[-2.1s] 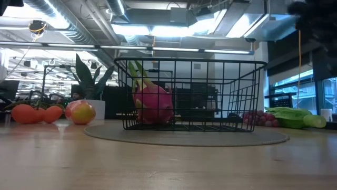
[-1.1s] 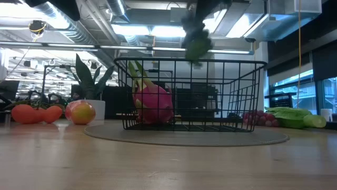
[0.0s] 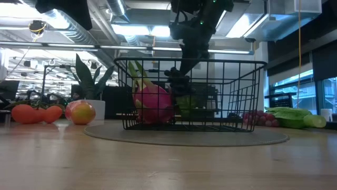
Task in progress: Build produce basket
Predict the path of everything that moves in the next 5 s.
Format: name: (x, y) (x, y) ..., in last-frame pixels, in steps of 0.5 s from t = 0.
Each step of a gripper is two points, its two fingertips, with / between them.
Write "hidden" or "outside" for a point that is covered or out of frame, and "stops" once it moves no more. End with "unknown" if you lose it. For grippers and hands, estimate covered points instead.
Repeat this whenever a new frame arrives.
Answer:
dark grape bunch with green leaf: (183, 91) (183, 98) (183, 100) (184, 103) stops
robot's left gripper: (92, 27)/(92, 27) (92, 27)/(92, 27) (92, 27)/(92, 27) (92, 27)/(92, 27) (92, 27)/(92, 27) (102, 37)/(102, 37) (109, 50)/(109, 50) (93, 55)/(93, 55) (91, 57)/(91, 57) (94, 59)/(94, 59) (95, 60)/(95, 60)
robot's right gripper: (182, 75)/(182, 75) (181, 83)/(181, 83) (183, 85)/(183, 85) (177, 72)/(179, 73) (192, 50)/(195, 51) (229, 39)/(232, 39) (246, 46)/(250, 48) (250, 65)/(255, 66) (264, 78)/(271, 77) (273, 97)/(280, 96) (279, 108)/(287, 107)

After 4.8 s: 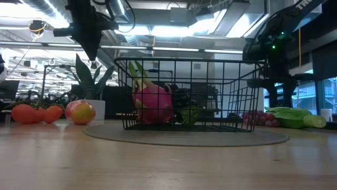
corn in green husk: (293, 118) (293, 118) (291, 115) (287, 108) (264, 78) (228, 46) (214, 31) (211, 20) (217, 21) (209, 42) (203, 62)
robot's left gripper: (95, 60)/(95, 60) (95, 60)/(95, 60) (95, 60)/(95, 60) (95, 60)/(95, 60) (95, 60)/(95, 60) (95, 60)/(95, 60) (95, 60)/(95, 60) (95, 60)/(95, 60) (101, 59)/(101, 59) (104, 58)/(104, 58) (104, 58)/(104, 58)
robot's right gripper: (276, 105)/(284, 104) (277, 109)/(285, 108) (277, 113)/(279, 113) (271, 98)/(271, 98) (261, 68)/(261, 68) (225, 34)/(225, 34) (215, 20)/(215, 20) (219, 12)/(219, 12) (226, 9)/(226, 9) (216, 28)/(216, 28) (207, 52)/(207, 52)

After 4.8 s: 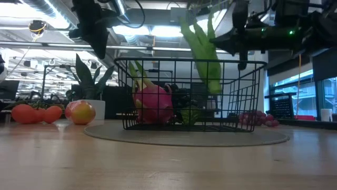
corn in green husk: (204, 54) (202, 75) (202, 85) (201, 85) (199, 87) stops
robot's left gripper: (104, 58)/(104, 58) (104, 58)/(104, 58) (104, 58)/(104, 58) (104, 58)/(104, 58) (103, 58)/(103, 58) (101, 55)/(101, 55) (93, 48)/(93, 48) (70, 37)/(70, 37) outside outside outside
robot's right gripper: (211, 41)/(211, 41) (205, 62)/(205, 62) (204, 70)/(204, 70) (204, 69)/(205, 71) (203, 61)/(204, 65) (209, 35)/(211, 39) (207, 29)/(209, 31) (217, 18)/(217, 22) (239, 15)/(237, 21) (258, 10)/(255, 17) (258, 10)/(255, 17)

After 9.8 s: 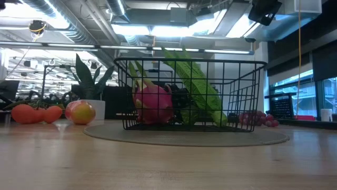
dark red round fruit: hidden (45, 7) (141, 12) (152, 64) (149, 88) (149, 89) (149, 93) (149, 107) (153, 110) stops
robot's left gripper: outside (49, 12)/outside (141, 22)/(149, 5) (150, 72)/(158, 64) (146, 95)/(152, 90) (145, 95)/(152, 90) (145, 95)/(153, 90) (141, 97)/(152, 89) (146, 82)/(156, 75) (122, 50)/(129, 42) (77, 21)/(86, 2)
robot's right gripper: (258, 9)/(255, 17) (257, 9)/(254, 16) (254, 6)/(250, 13) stops

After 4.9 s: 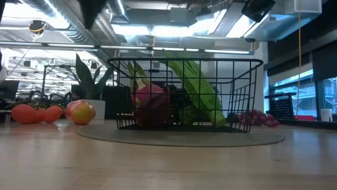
robot's left gripper: (89, 27)/(98, 11) outside outside outside (43, 28)/(64, 22) (19, 31)/(37, 16) outside outside outside outside outside
robot's right gripper: (254, 6)/(250, 12) (255, 2)/(251, 9) outside outside outside outside outside outside outside stops

